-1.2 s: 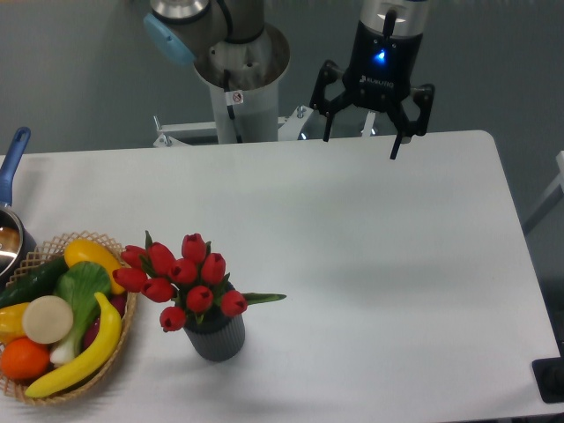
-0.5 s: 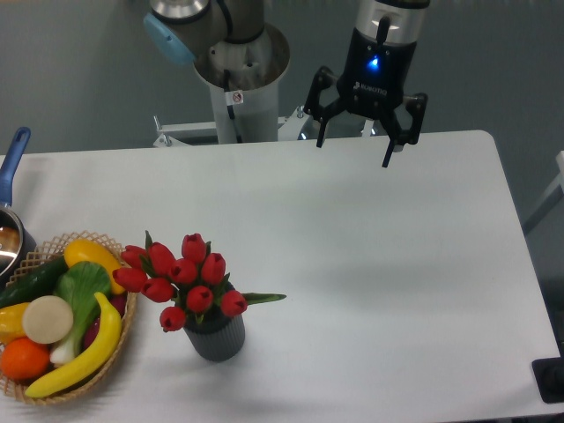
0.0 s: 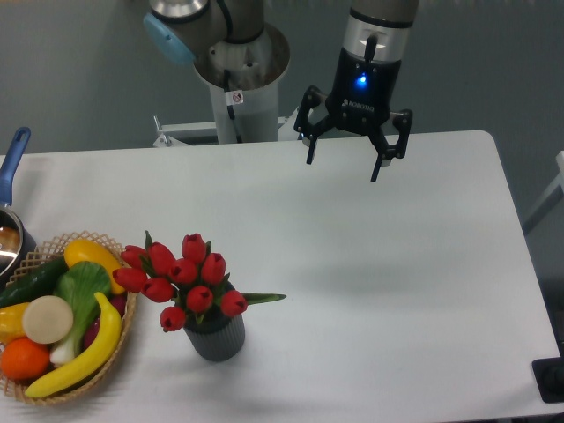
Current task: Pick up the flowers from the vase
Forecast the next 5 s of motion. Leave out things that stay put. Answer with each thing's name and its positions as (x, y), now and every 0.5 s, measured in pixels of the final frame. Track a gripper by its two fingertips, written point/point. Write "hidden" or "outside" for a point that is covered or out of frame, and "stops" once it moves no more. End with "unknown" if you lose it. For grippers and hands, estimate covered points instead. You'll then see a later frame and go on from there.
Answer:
red tulip bouquet: (186, 282) (186, 282) (186, 282) (186, 282) (186, 282) (186, 282) (186, 282) (186, 282) (175, 281) (170, 282) (167, 284)
dark grey ribbed vase: (213, 327) (213, 327) (213, 327) (213, 327) (213, 327) (213, 327) (213, 327) (213, 327) (210, 328) (208, 331) (205, 335)
gripper: (371, 176)/(313, 161) (362, 192)/(304, 178) (332, 218)/(277, 200) (288, 249)/(238, 224) (266, 270)/(218, 240) (245, 285)/(202, 250) (232, 294)/(191, 257) (220, 305)/(180, 266) (208, 307)/(171, 268) (195, 302)/(176, 281) (196, 301)/(179, 284)

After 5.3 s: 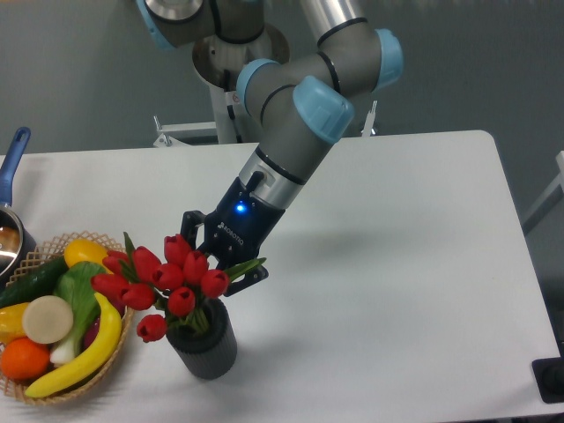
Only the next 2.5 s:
red tulip bouquet: (166, 285) (166, 285) (171, 269) (178, 249) (188, 223) (214, 206)
gripper: (199, 304)/(181, 286) (199, 301)/(177, 283) (200, 290)/(177, 272) (205, 272)/(181, 252) (205, 256)/(182, 236) (230, 241)/(206, 221)

